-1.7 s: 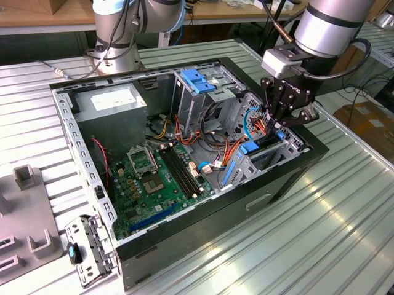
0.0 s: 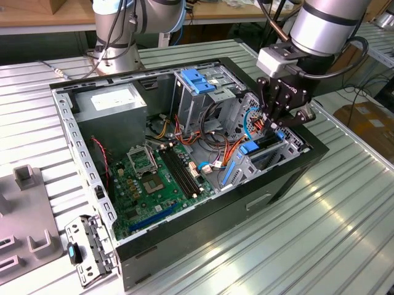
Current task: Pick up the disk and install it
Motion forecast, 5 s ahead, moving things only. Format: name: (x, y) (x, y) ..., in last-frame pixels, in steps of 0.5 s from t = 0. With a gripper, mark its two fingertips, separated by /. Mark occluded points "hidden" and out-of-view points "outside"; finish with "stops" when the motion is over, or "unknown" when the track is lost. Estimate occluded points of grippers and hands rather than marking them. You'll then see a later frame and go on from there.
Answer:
gripper: (268, 131)/(268, 131) (271, 126)/(271, 126) (272, 124)/(272, 124) (271, 124)/(271, 124) (268, 125)/(268, 126) (265, 126)/(265, 126) (266, 123)/(266, 123) (268, 118)/(268, 118) (266, 113)/(266, 113) (265, 110)/(266, 110) (265, 108)/(266, 108)

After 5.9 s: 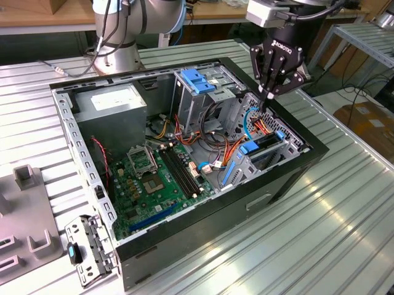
gripper: (264, 105)/(265, 105) (264, 105)/(264, 105) (264, 105)/(264, 105) (262, 100)/(264, 101) (262, 100)/(267, 103) (259, 101)/(267, 105) (257, 101)/(265, 105) (256, 106)/(263, 109) (257, 109)/(262, 111) (259, 110)/(261, 112) (260, 111)/(262, 113)

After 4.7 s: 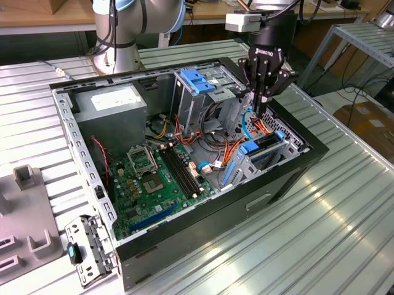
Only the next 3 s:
gripper: (259, 111)/(262, 112) (260, 112)/(263, 113) (261, 113)/(264, 115) (263, 115)/(265, 116) (265, 118)/(268, 119) stops

